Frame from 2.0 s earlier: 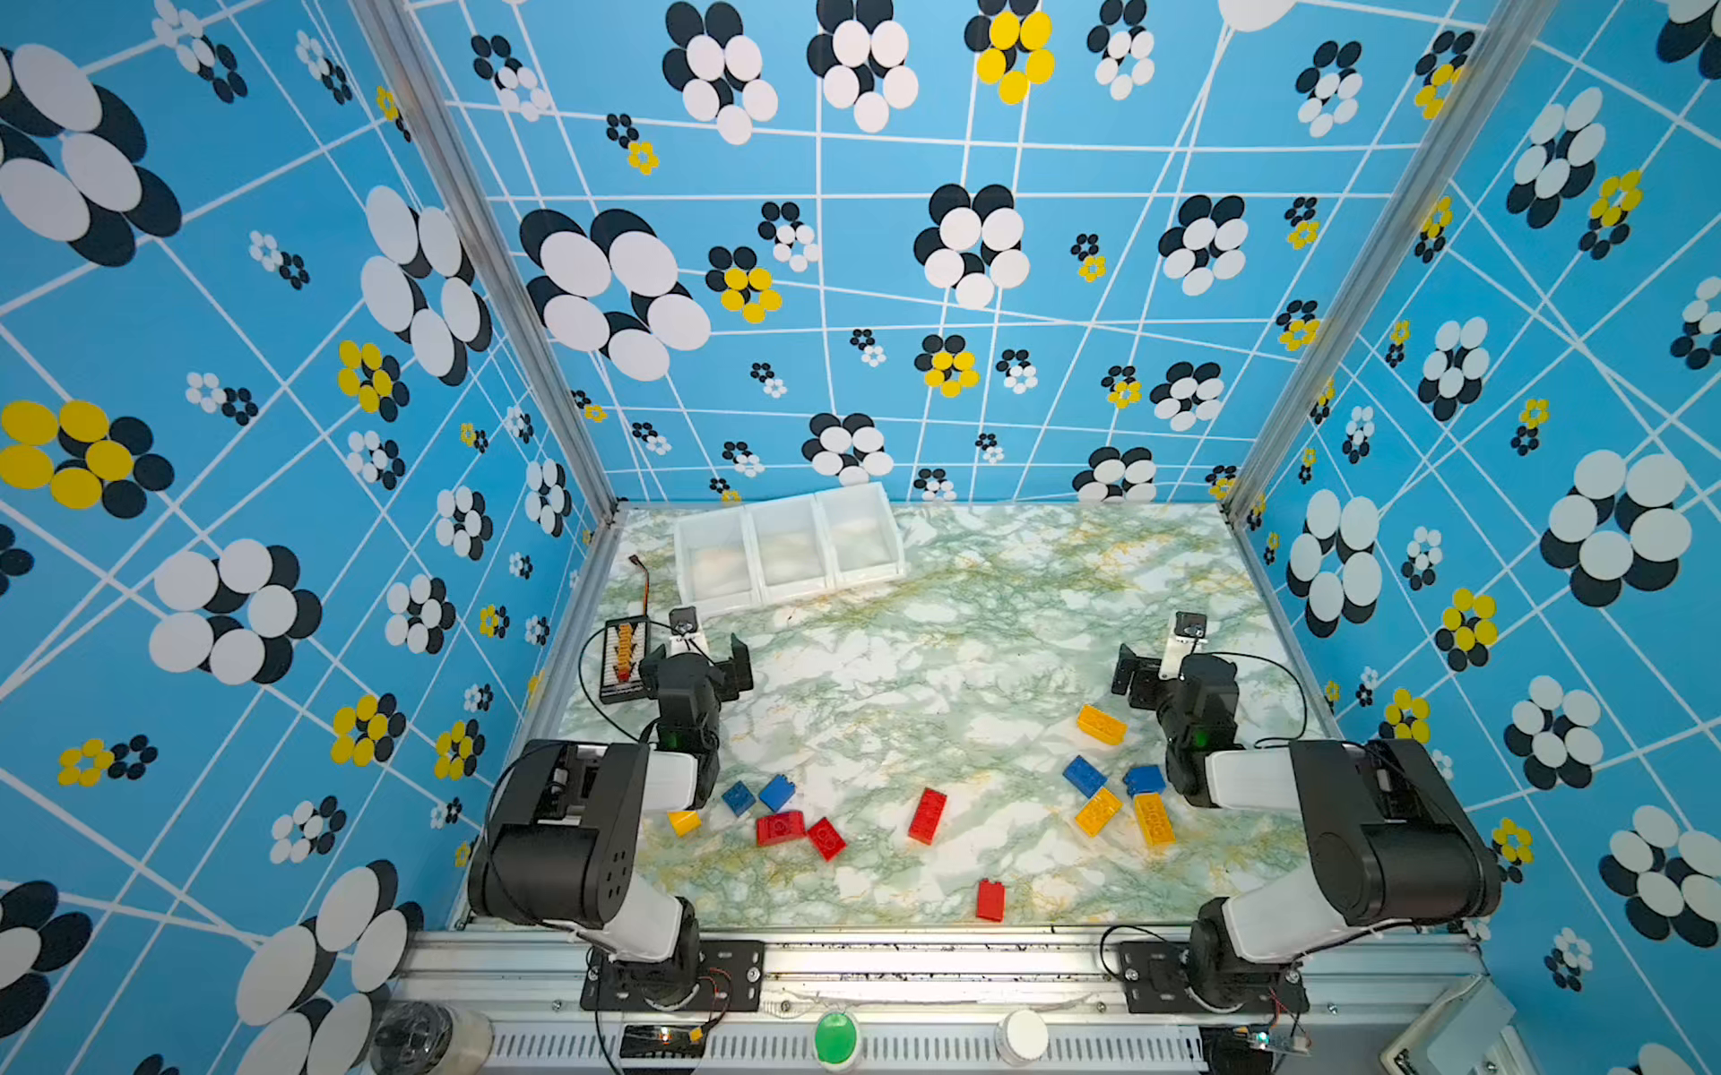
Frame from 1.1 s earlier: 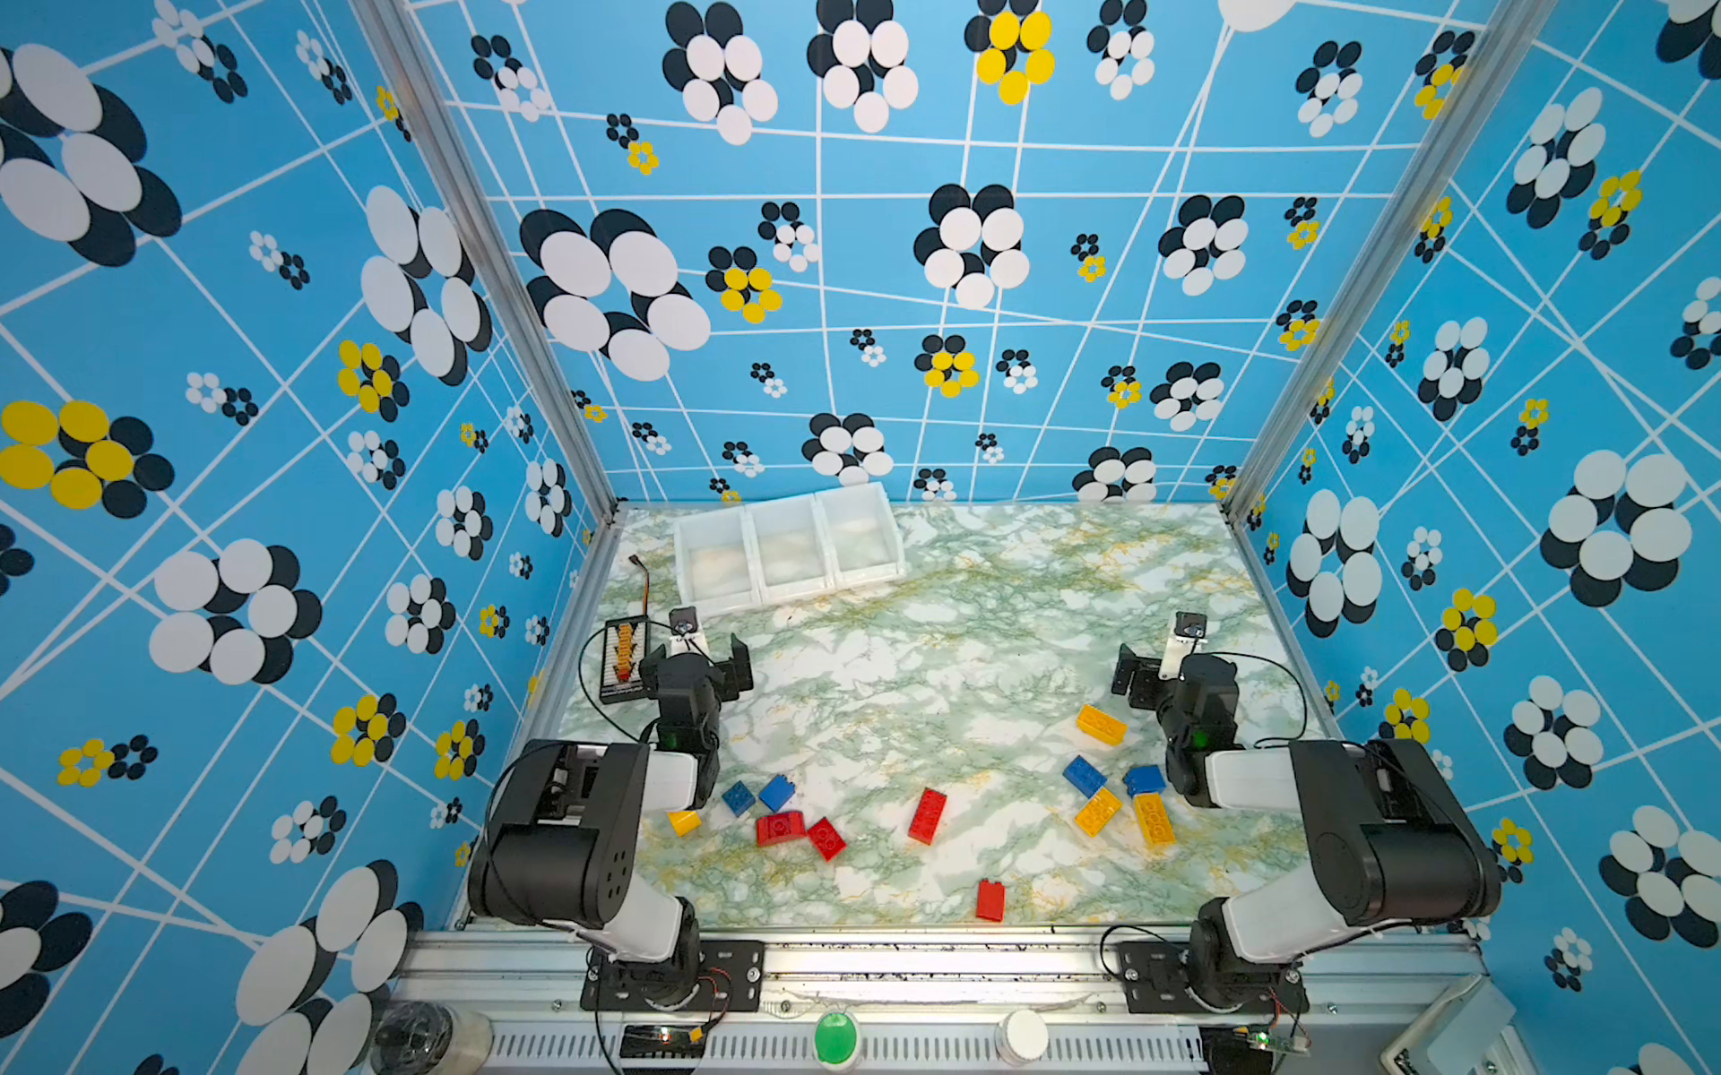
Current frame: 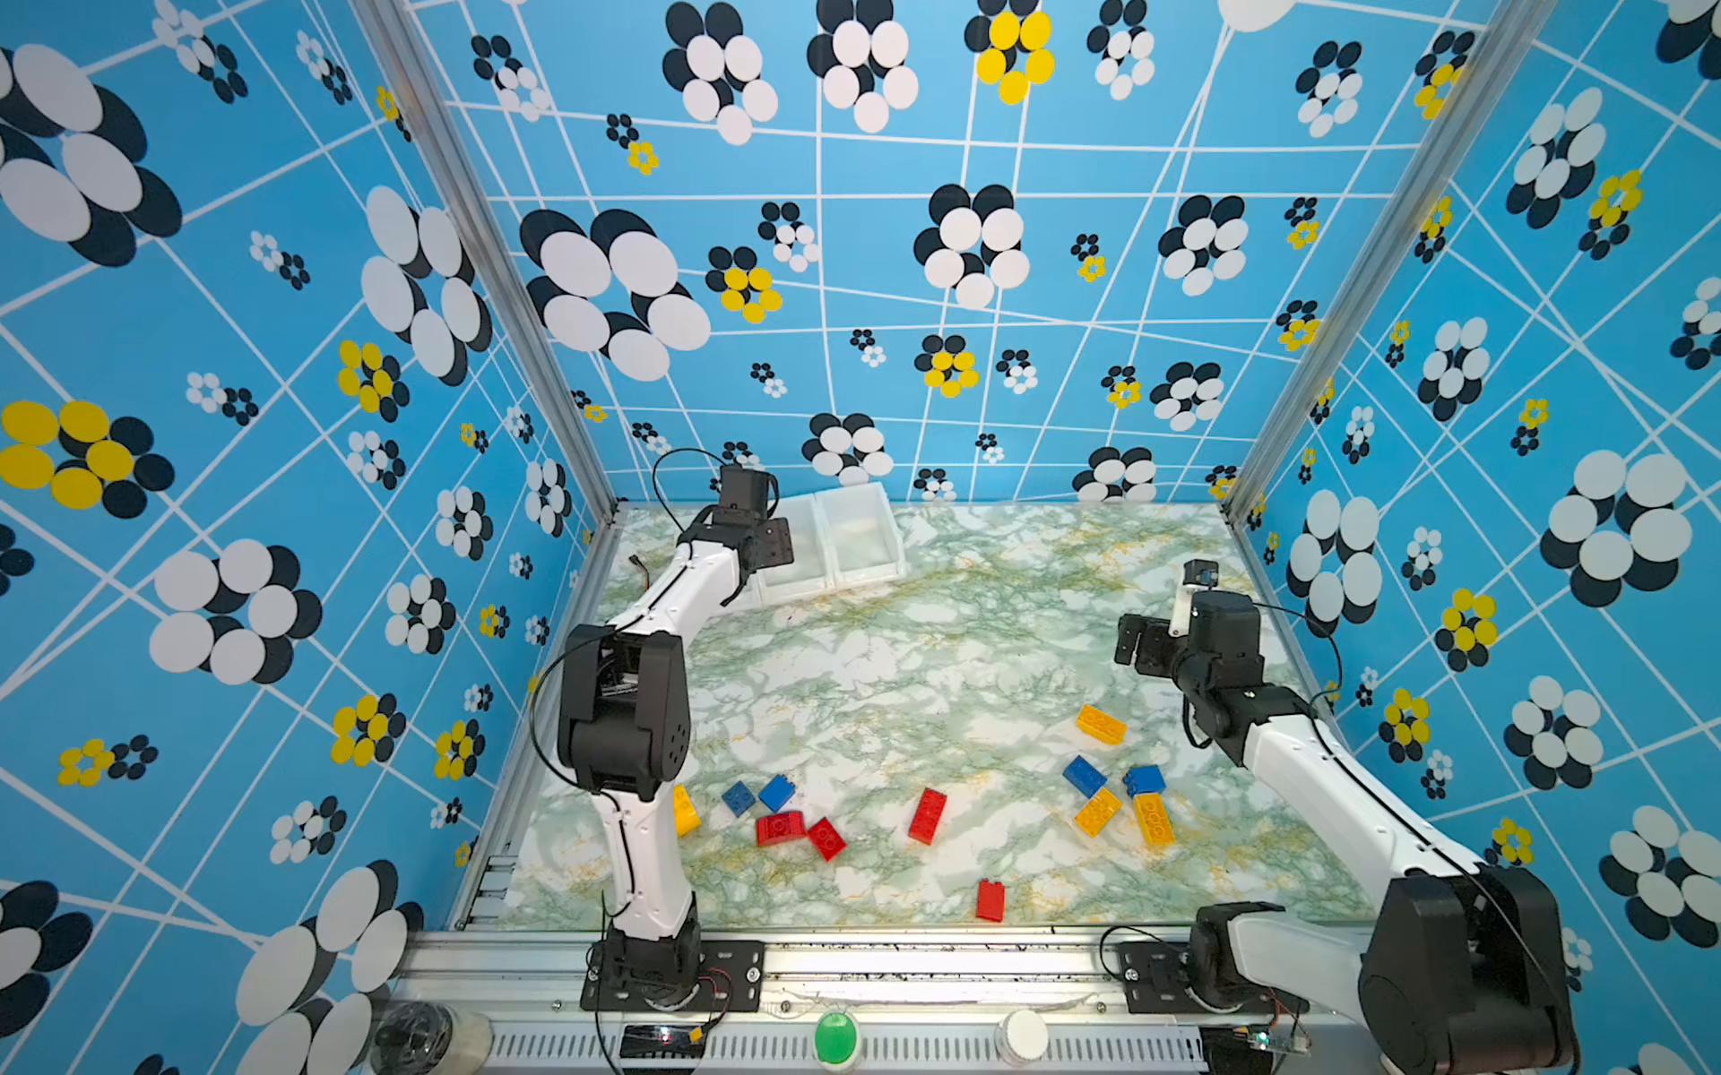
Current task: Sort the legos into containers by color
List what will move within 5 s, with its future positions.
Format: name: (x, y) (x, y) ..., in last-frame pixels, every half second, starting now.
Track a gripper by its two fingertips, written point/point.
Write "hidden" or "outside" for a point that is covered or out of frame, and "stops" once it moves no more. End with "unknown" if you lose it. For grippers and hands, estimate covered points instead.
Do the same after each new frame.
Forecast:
white three-compartment tray: (788, 546) (788, 546) (816, 571) (848, 600) (876, 627) (895, 649) (914, 672) stops
robot's left gripper: (723, 549)/(776, 540) (742, 561)/(777, 554) (756, 572)/(768, 570) (794, 604)/(808, 602) (834, 661)/(848, 661) (866, 699)/(881, 699) (851, 714)/(890, 711) (826, 684)/(878, 675) (774, 712)/(825, 696) (759, 721)/(811, 702) (756, 719)/(808, 700)
robot's right gripper: (1122, 621)/(1190, 631) (1120, 621)/(1189, 631) (1121, 619)/(1190, 629) (1123, 619)/(1193, 631) (1114, 624)/(1183, 634) (1110, 635)/(1178, 644) (1114, 665)/(1182, 679) (1097, 694)/(1166, 707) (1088, 714)/(1147, 703) (1074, 729)/(1125, 708) (1080, 740)/(1115, 724)

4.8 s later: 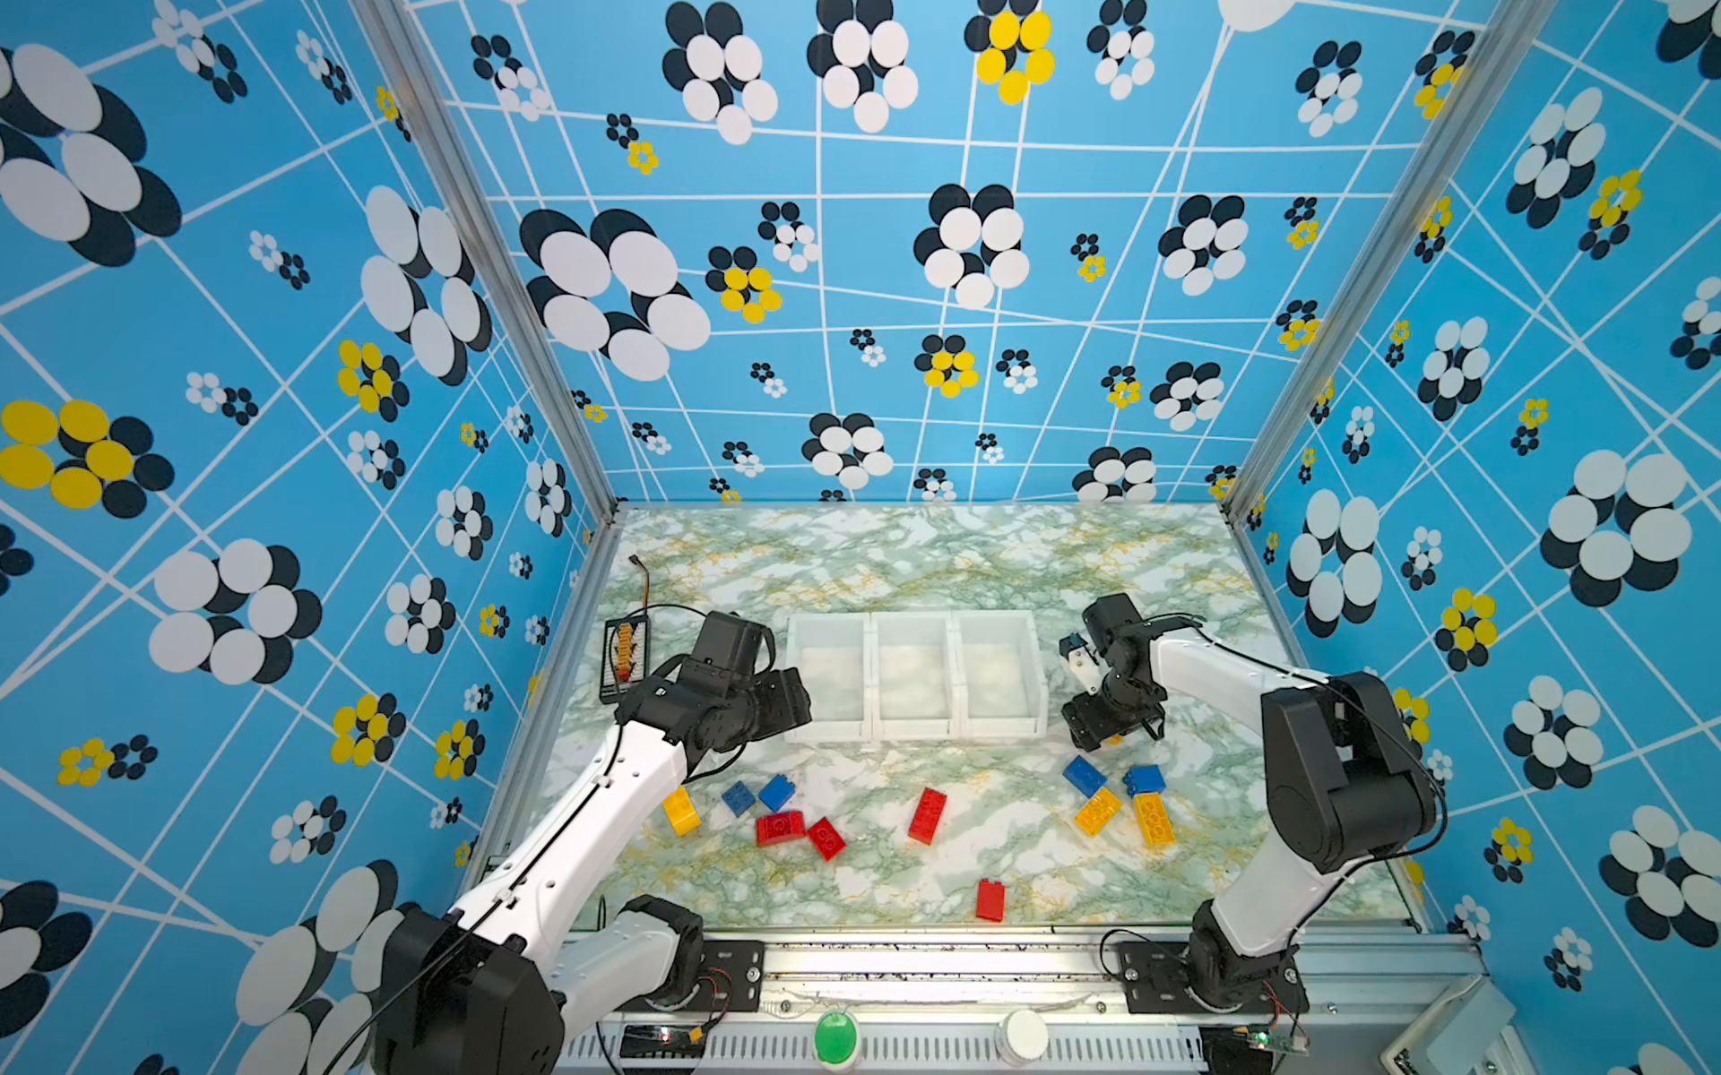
yellow lego brick: (1100, 726) hidden hidden hidden hidden (1001, 666) stops
robot's left gripper: (757, 719)/(808, 700) (753, 722)/(805, 702) (750, 721)/(803, 700) (745, 717)/(801, 695) (742, 719)/(799, 697) (735, 738)/(795, 715) (733, 746)/(794, 722) (750, 773)/(814, 761) (781, 807)/(840, 793) (796, 850)/(845, 826) (808, 854)/(847, 831)
robot's right gripper: (1077, 743)/(1119, 723) (1083, 737)/(1108, 726) (1088, 730)/(1106, 724) (1080, 654)/(1101, 652) (1003, 667)/(1023, 664) (981, 663)/(1000, 662) (974, 661)/(1005, 658) (979, 656)/(1014, 653) (990, 677)/(1038, 674) (989, 706)/(1042, 698) (1010, 703)/(1063, 696)

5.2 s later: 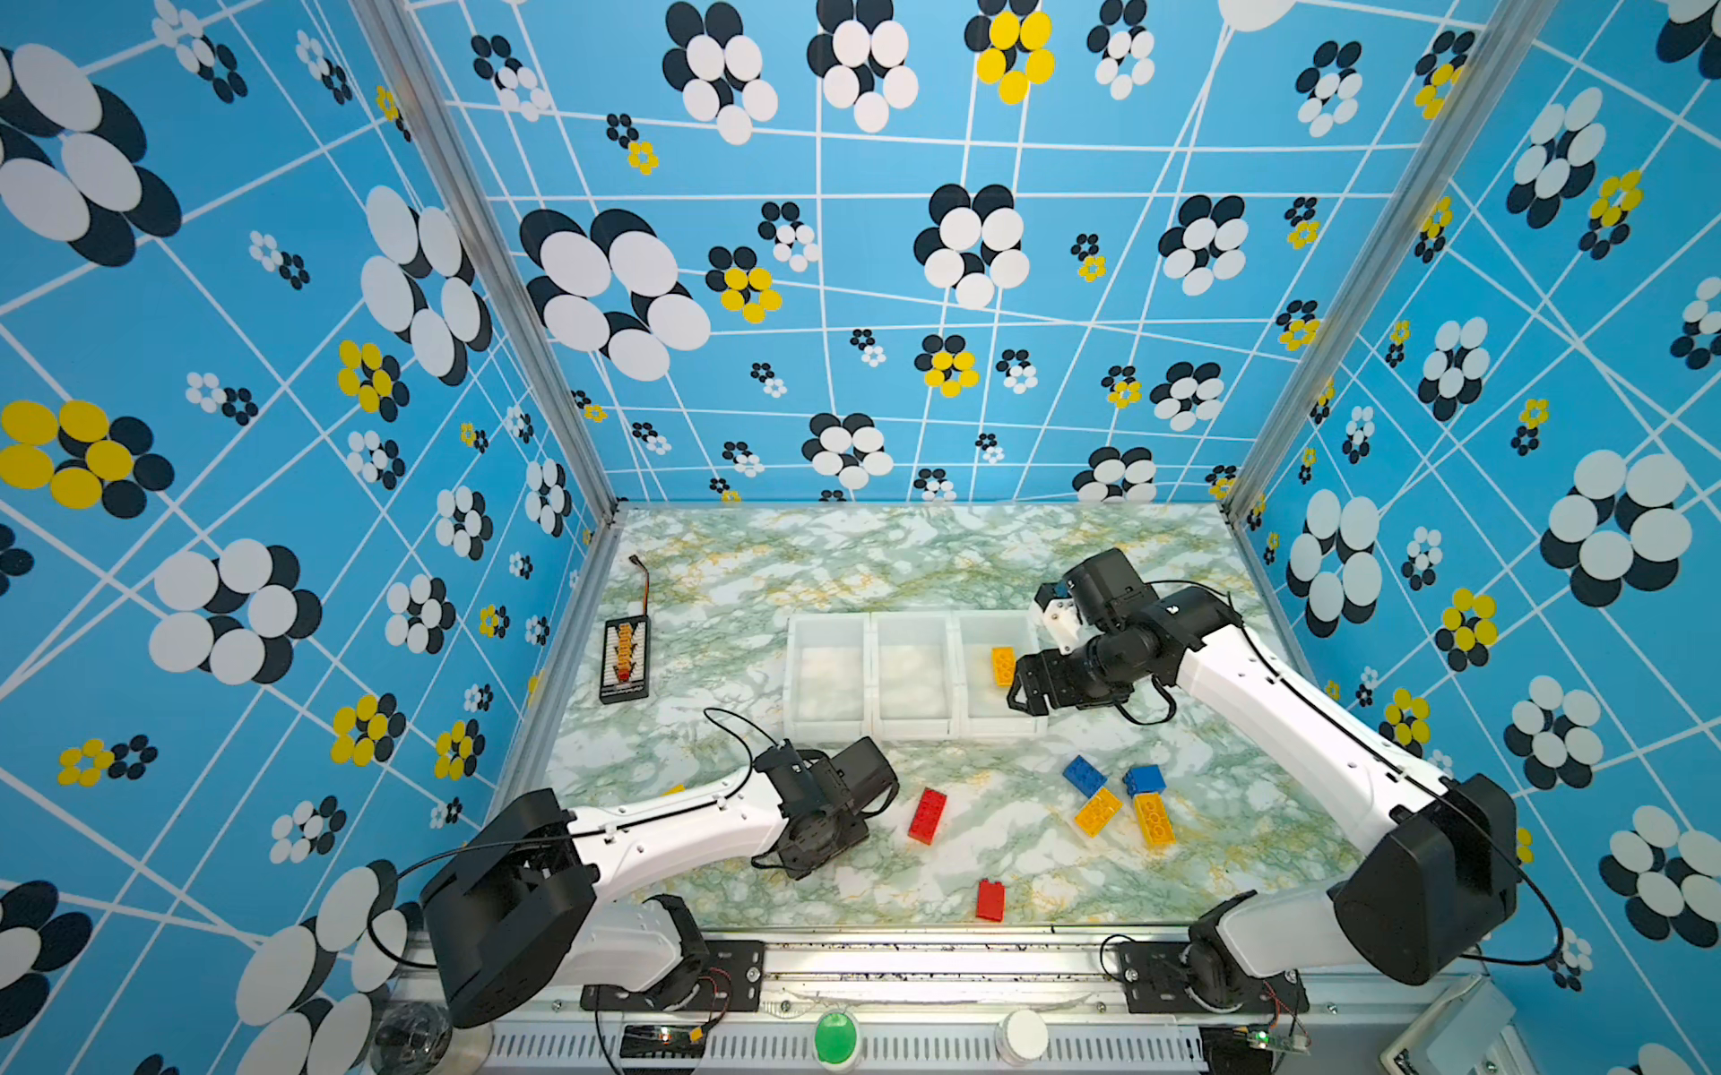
robot's left gripper: (811, 854)/(847, 832) (821, 841)/(841, 829) (835, 787)/(857, 778) (817, 710)/(839, 702) (822, 677)/(843, 671) (819, 674)/(856, 666) (816, 670)/(858, 660) (807, 673)/(853, 660) (795, 685)/(844, 670) (785, 699)/(839, 681) (783, 697)/(838, 679)
robot's right gripper: (1010, 702)/(1063, 696) (1012, 700)/(1065, 694) (1017, 696)/(1070, 693) (1020, 693)/(1074, 691) (1031, 690)/(1086, 691) (1039, 695)/(1097, 699) (1048, 712)/(1107, 714) (1060, 754)/(1113, 750) (1066, 769)/(1115, 766) (1066, 777)/(1113, 772) (1068, 778)/(1103, 773)

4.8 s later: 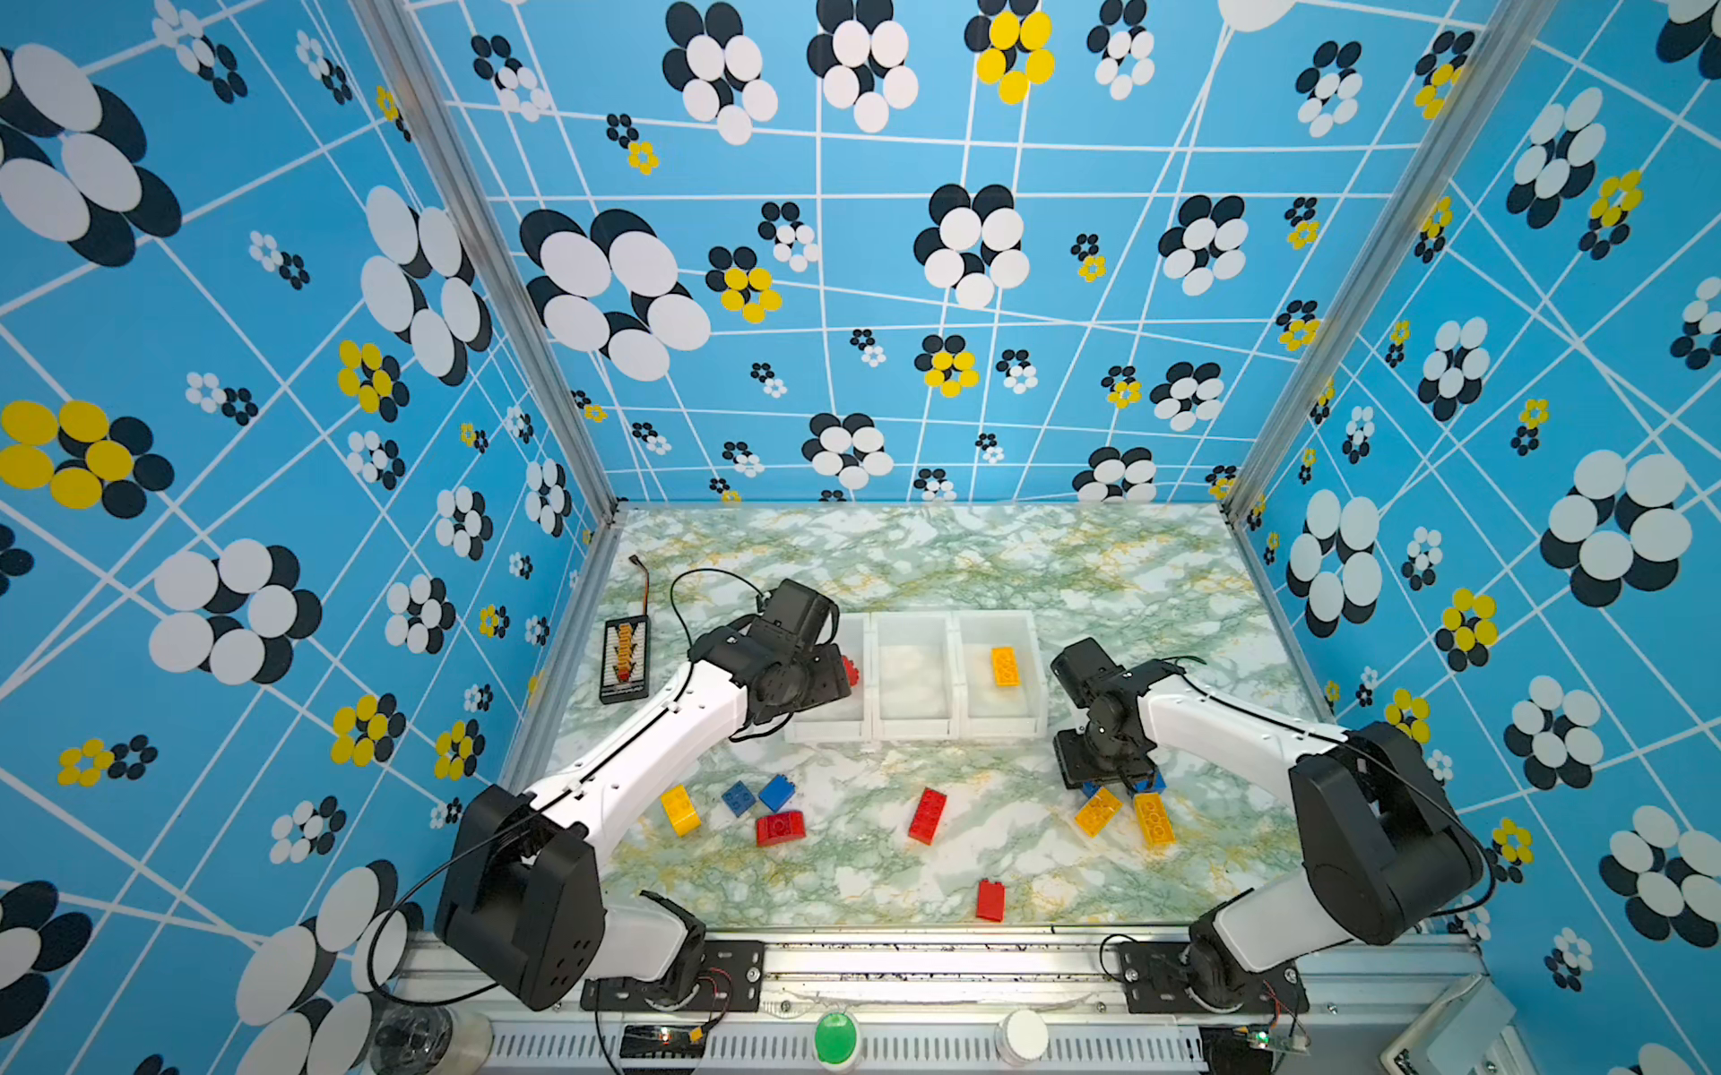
blue lego brick: (1084, 777) (1084, 772) (1084, 769) hidden hidden hidden (904, 669) (909, 691) stops
robot's left gripper: (784, 698)/(838, 679) (782, 697)/(837, 679) (781, 697)/(838, 678) (765, 709)/(823, 686) (747, 720)/(805, 693) stops
robot's right gripper: (1067, 779)/(1107, 773) (1074, 777)/(1101, 772) (1071, 750)/(1093, 747) (1032, 683)/(1054, 681) (930, 670)/(950, 667) (883, 657)/(903, 654) (891, 669)/(910, 666) (887, 673)/(923, 667) (914, 682)/(962, 675) (1000, 712)/(1058, 716) (1079, 774)/(1141, 800)

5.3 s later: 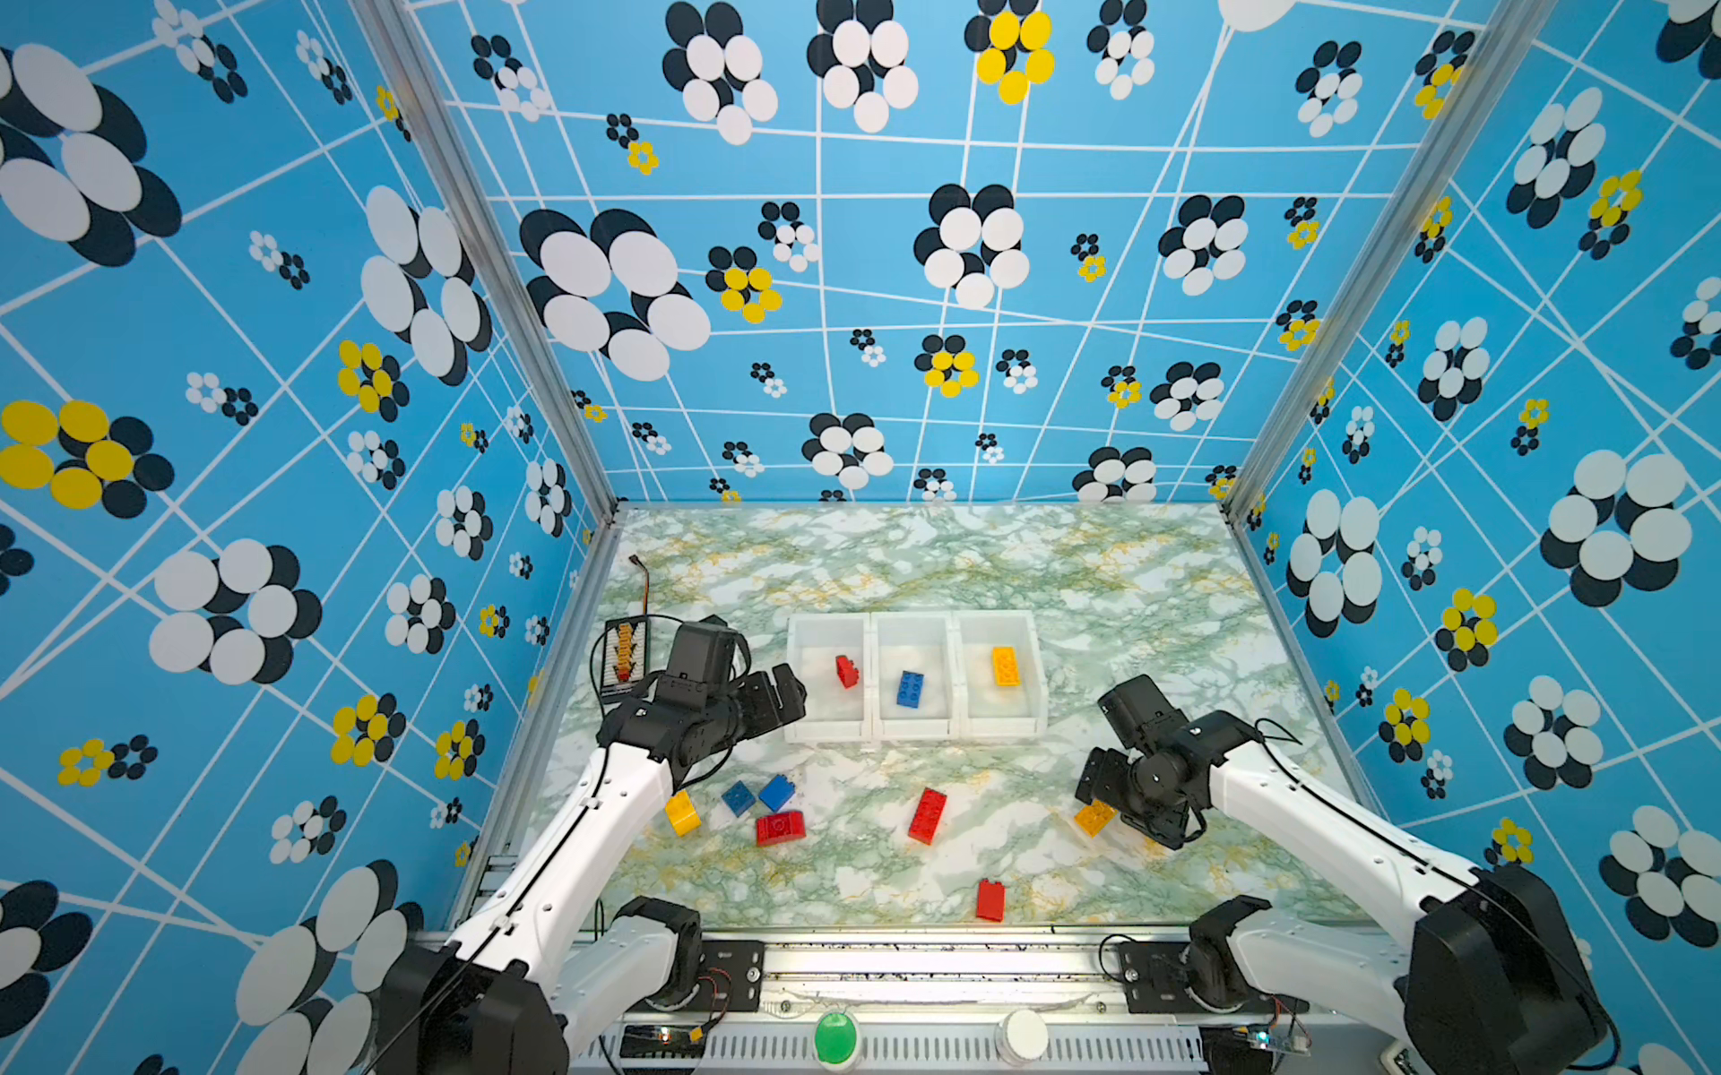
yellow lego brick: (1097, 812) (1096, 809) (1094, 804) (1047, 715) (1009, 684) (991, 684) (983, 684) stops
robot's left gripper: (743, 717)/(804, 691) (740, 724)/(801, 698) (735, 725)/(796, 698) (734, 725)/(794, 697) (732, 723)/(793, 695) (729, 726)/(789, 697) (725, 728)/(786, 698) (717, 738)/(779, 708) (688, 778)/(754, 741) (662, 807)/(718, 771) (659, 832)/(705, 797)
robot's right gripper: (1084, 797)/(1142, 827) (1076, 798)/(1118, 822) (1078, 789)/(1099, 800) (1025, 689)/(1047, 695) (989, 672)/(1010, 673) (971, 674)/(991, 674) (960, 674)/(993, 673) (960, 675)/(997, 673) (968, 669)/(1015, 668) (983, 673)/(1031, 673) (996, 666)/(1044, 669)

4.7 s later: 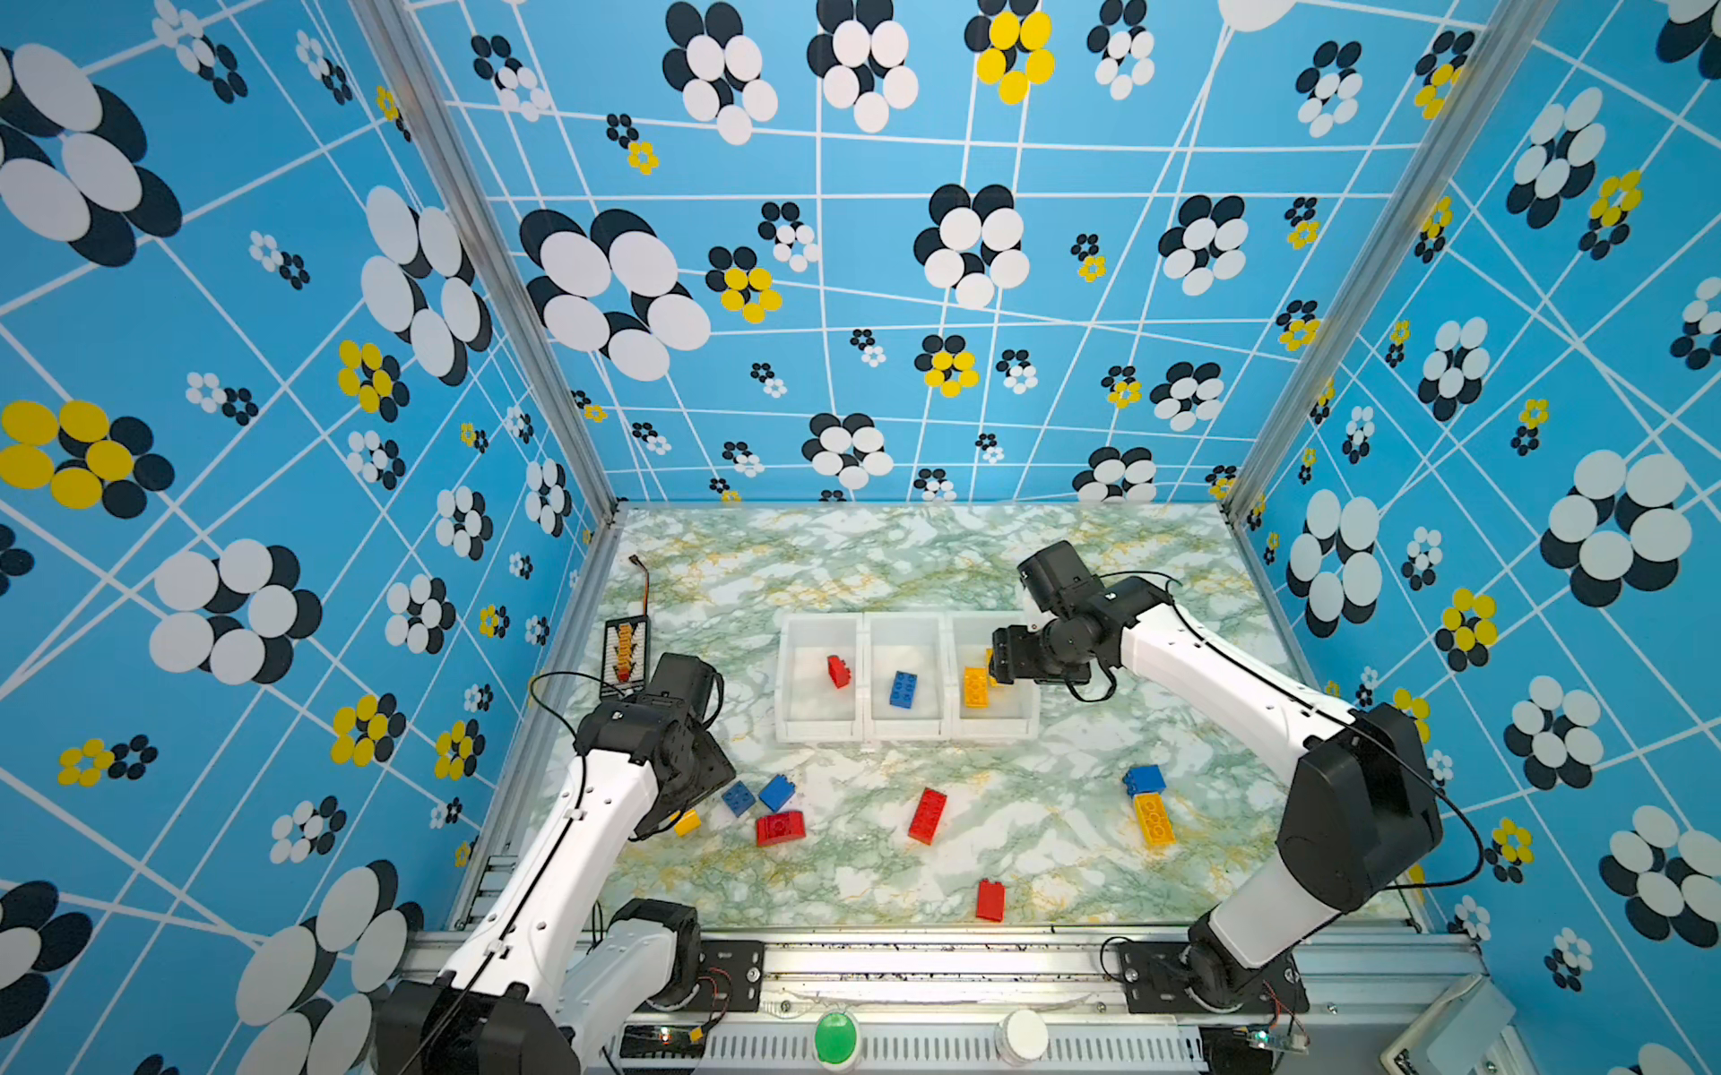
yellow lego brick: (680, 809) hidden hidden hidden hidden hidden hidden hidden hidden (1003, 701) (1003, 701)
robot's left gripper: (658, 815)/(711, 778) (664, 835)/(700, 806) (676, 827)/(695, 811) (677, 796)/(697, 779) (735, 748)/(758, 736) (857, 700)/(880, 695) (958, 654)/(981, 651) (993, 670)/(1015, 668) (995, 678)/(1016, 676) (990, 680)/(1020, 678) (988, 673)/(1029, 670)
robot's right gripper: (991, 669)/(1040, 671) (1001, 668)/(1049, 669) (1009, 664)/(1057, 666) (1009, 666)/(1057, 668) (1023, 689)/(1071, 695) (1034, 703)/(1091, 712) (1057, 704)/(1116, 719) stops

